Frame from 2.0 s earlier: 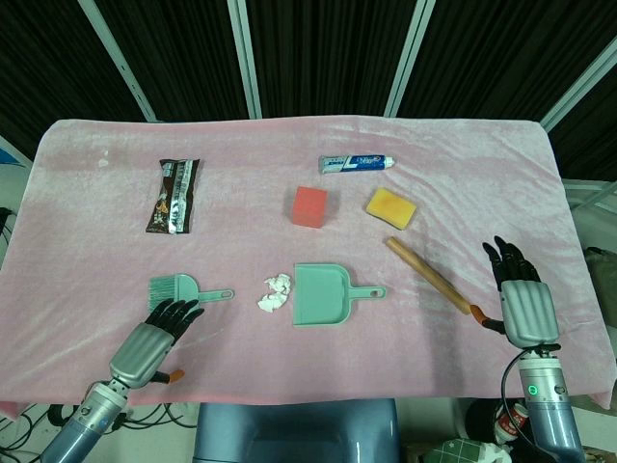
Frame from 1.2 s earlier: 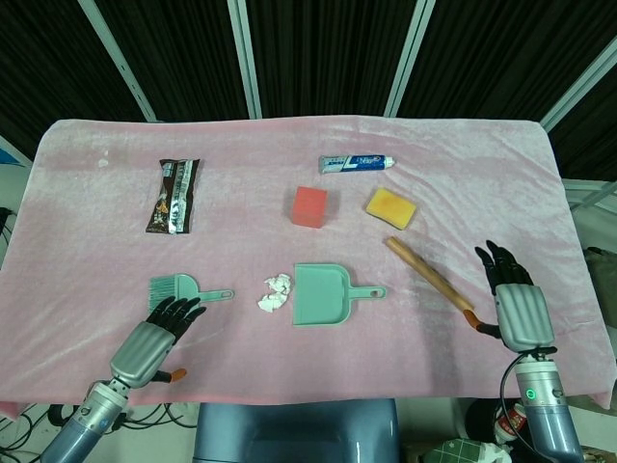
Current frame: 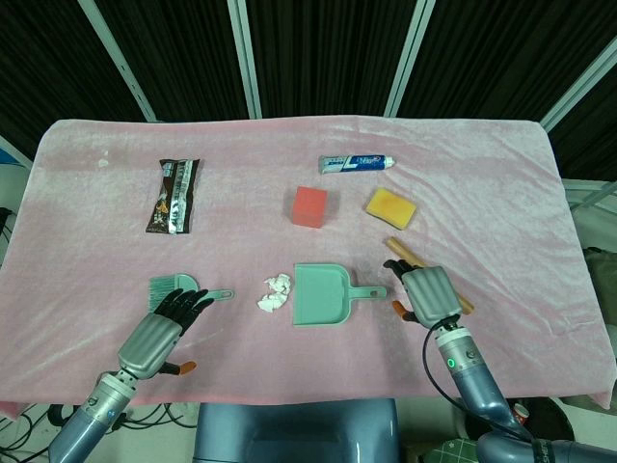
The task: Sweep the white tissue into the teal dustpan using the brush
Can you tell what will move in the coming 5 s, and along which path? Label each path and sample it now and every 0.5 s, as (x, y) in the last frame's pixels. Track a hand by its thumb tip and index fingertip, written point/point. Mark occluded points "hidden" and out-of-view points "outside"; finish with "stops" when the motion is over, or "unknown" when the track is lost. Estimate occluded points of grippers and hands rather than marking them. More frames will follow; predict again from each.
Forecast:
left robot hand: (195, 364)/(214, 300) (194, 363)/(213, 299) (193, 360)/(211, 296) (194, 359)/(212, 294) (193, 357)/(211, 293) (193, 355)/(210, 290) (194, 345)/(209, 283) (198, 313)/(210, 267) (209, 300)/(214, 270) (212, 301)/(215, 280) (212, 303)/(214, 285)
right robot hand: (394, 302)/(384, 265) (365, 309)/(357, 277) (368, 304)/(361, 279) (367, 304)/(362, 283) (368, 302)/(363, 286) (368, 302)/(364, 288) (364, 302)/(360, 289) (365, 301)/(360, 287) (369, 300)/(364, 287) stops

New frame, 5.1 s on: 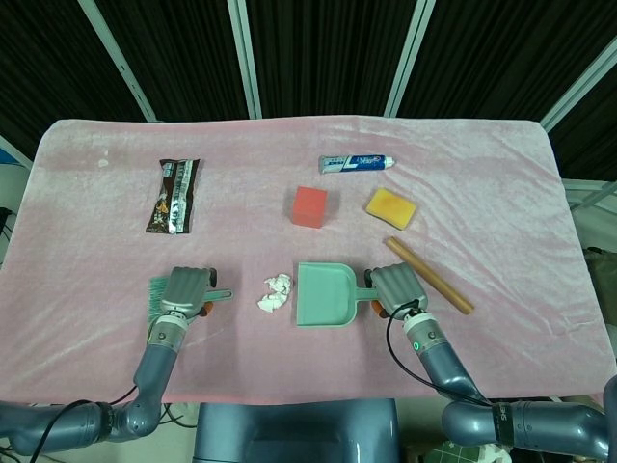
teal hand brush: (183, 297) (187, 298) (209, 295) (230, 292) (257, 292) (273, 293) (304, 291) (329, 290) (316, 279) (314, 279) (331, 291)
teal dustpan: (335, 294) (335, 296) (343, 300) (345, 289) (350, 289) (352, 290) (349, 297) (341, 303) (337, 302) stops
crumpled white tissue: (275, 293) (275, 293) (275, 293) (275, 293) (275, 293) hidden hidden hidden (316, 292) hidden hidden
left robot hand: (212, 303)/(214, 287) (217, 303)/(218, 289) (236, 302)/(237, 287) (257, 299)/(257, 285) (285, 298)/(286, 283) (299, 295)/(298, 281) (326, 296)/(326, 281) (348, 294)/(348, 279) (336, 281)/(335, 267) (335, 282)/(334, 267) (352, 295)/(352, 281)
right robot hand: (373, 301)/(368, 287) (374, 302)/(369, 288) (380, 304)/(373, 289) (381, 298)/(373, 280) (386, 298)/(378, 281) (388, 299)/(380, 282) (385, 306)/(375, 288) (379, 311)/(370, 293) (376, 309)/(367, 292) stops

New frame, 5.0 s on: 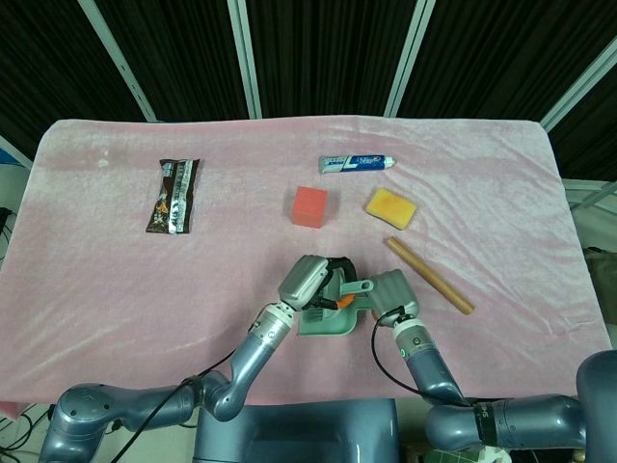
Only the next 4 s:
teal hand brush: (332, 291) (326, 282) (274, 261) (244, 252) (230, 250) (212, 263) (191, 287) (182, 302) (183, 303)
teal dustpan: (335, 305) (338, 303) (340, 305) (345, 311) stops
crumpled white tissue: hidden (319, 296) (321, 297) (325, 305) (327, 311) stops
left robot hand: (353, 296)/(353, 282) (347, 285)/(347, 271) (297, 263)/(294, 249) (265, 253)/(262, 239) (250, 251)/(247, 236) (233, 266)/(232, 251) (217, 289)/(217, 275) (210, 307)/(215, 282) (209, 313)/(220, 278)
right robot hand: (373, 313)/(366, 295) (376, 310)/(369, 293) (379, 313)/(373, 297) (383, 316)/(377, 299) (391, 321)/(380, 285) (405, 322)/(392, 270) (414, 320)/(400, 262) stops

